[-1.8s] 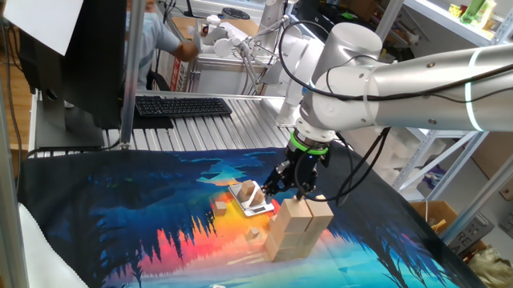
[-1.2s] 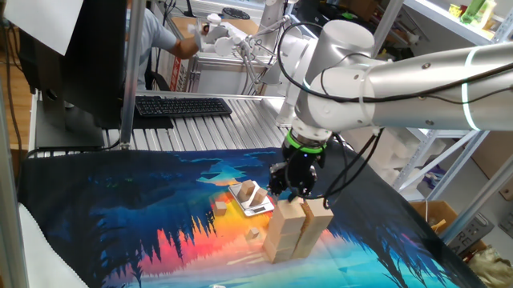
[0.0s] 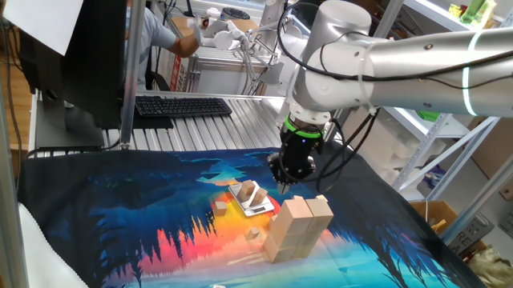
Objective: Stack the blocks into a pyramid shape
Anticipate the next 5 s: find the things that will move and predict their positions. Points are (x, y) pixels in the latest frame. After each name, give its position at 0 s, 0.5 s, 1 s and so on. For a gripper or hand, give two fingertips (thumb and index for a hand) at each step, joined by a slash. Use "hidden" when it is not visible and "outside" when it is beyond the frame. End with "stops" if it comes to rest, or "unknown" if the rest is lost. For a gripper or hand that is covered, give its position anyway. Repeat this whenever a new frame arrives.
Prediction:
gripper: (281, 192)/(281, 192) (281, 187)/(281, 187) (277, 178)/(283, 179) (275, 178)/(282, 178) (272, 174)/(279, 175) (268, 180)/(276, 180) (261, 185)/(273, 184) (264, 188)/(276, 187) (267, 190)/(279, 190) stops

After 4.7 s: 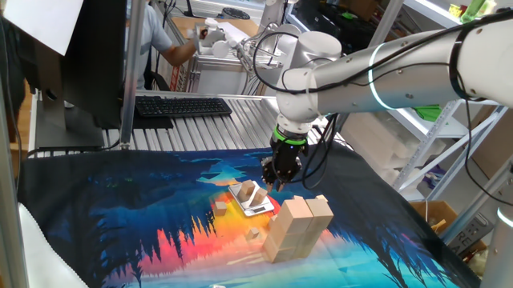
human hand: (202, 36)/(207, 30) (200, 34)/(205, 29) (200, 34)/(205, 28) (203, 35)/(208, 29) (204, 35)/(209, 30) (206, 38)/(211, 32) (207, 42)/(211, 35) (206, 47)/(211, 41) (205, 50)/(210, 43) stops
gripper: (269, 191)/(276, 190) (270, 191)/(276, 190) (269, 190)/(275, 190) (267, 191)/(279, 190) (269, 190)/(281, 190) (274, 193)/(282, 193) (275, 203)/(285, 202) (271, 208)/(283, 207) (269, 212)/(281, 211) (268, 217)/(279, 214) (266, 218)/(282, 212)

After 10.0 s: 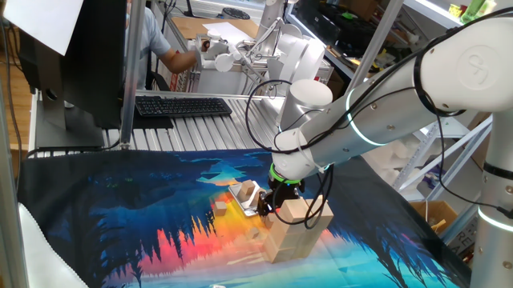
human hand: (204, 50)/(208, 43) (204, 50)/(208, 43) (204, 50)/(208, 43) (202, 42)/(207, 36) (200, 37)/(205, 31) (200, 37)/(204, 31) (200, 39)/(204, 33) stops
gripper: (263, 221)/(281, 218) (263, 221)/(281, 218) (268, 213)/(282, 212) (266, 206)/(278, 206) (260, 186)/(272, 187) (257, 182)/(269, 183) (258, 183)/(270, 185) (257, 187)/(269, 188) (257, 188)/(269, 190) stops

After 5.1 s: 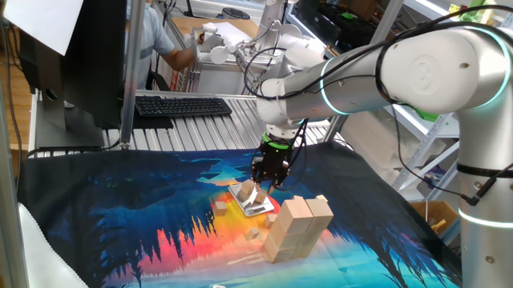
small rectangular wooden block: (260, 198) (261, 200) (263, 208) (263, 212) (261, 214) (259, 216) (259, 216) (259, 216) (257, 219) (254, 223) (252, 222)
human hand: (200, 42)/(204, 35) (198, 42)/(203, 36) (198, 46)/(202, 40) (197, 48)/(202, 41) (196, 48)/(201, 42) (196, 49)/(200, 42) (196, 49)/(200, 42) (195, 49)/(200, 43) (193, 52)/(198, 45) stops
gripper: (258, 190)/(267, 192) (258, 197)/(267, 198) (260, 207)/(269, 207) (257, 210)/(266, 210) (256, 212)/(265, 211) (256, 211)/(265, 212) (255, 210)/(264, 211) (255, 212)/(264, 212) (251, 219)/(260, 220) stops

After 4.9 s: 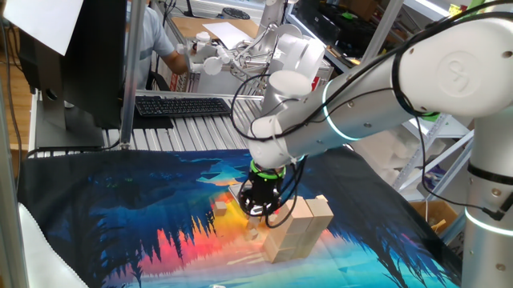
small rectangular wooden block: (252, 222) (252, 222) (254, 224) (253, 224) (253, 223) (256, 217) (259, 215) (262, 217) stops
gripper: (250, 218)/(259, 219) (247, 216)/(263, 220) (249, 220)/(265, 224) (251, 222)/(259, 224) (250, 218)/(257, 221) (253, 213)/(260, 217) (257, 209)/(263, 214) (259, 209)/(264, 215) (263, 212)/(267, 217) stops

